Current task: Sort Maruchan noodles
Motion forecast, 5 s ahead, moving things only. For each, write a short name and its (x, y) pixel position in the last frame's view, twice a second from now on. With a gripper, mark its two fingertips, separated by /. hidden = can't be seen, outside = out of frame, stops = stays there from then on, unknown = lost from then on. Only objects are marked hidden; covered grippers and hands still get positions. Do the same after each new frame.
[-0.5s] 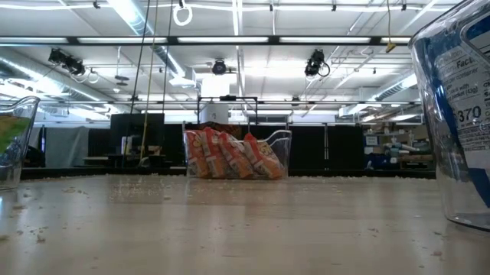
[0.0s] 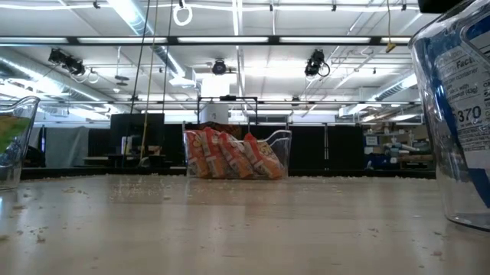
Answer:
clear plastic bin: (461, 116) (461, 116) (461, 116) (461, 116) (461, 116) (449, 121) stops
blue and white noodle packet: (465, 103) (466, 103) (466, 103) (466, 103) (467, 104) (454, 111) (450, 112) stops
robot's left gripper: outside outside outside outside outside outside outside outside (121, 23)/(121, 20) (111, 22)/(110, 20) (102, 15)/(99, 13)
robot's right gripper: outside outside outside outside outside outside outside (383, 5)/(382, 6) (376, 14)/(375, 17) (392, 26)/(390, 29) (398, 26)/(395, 29)

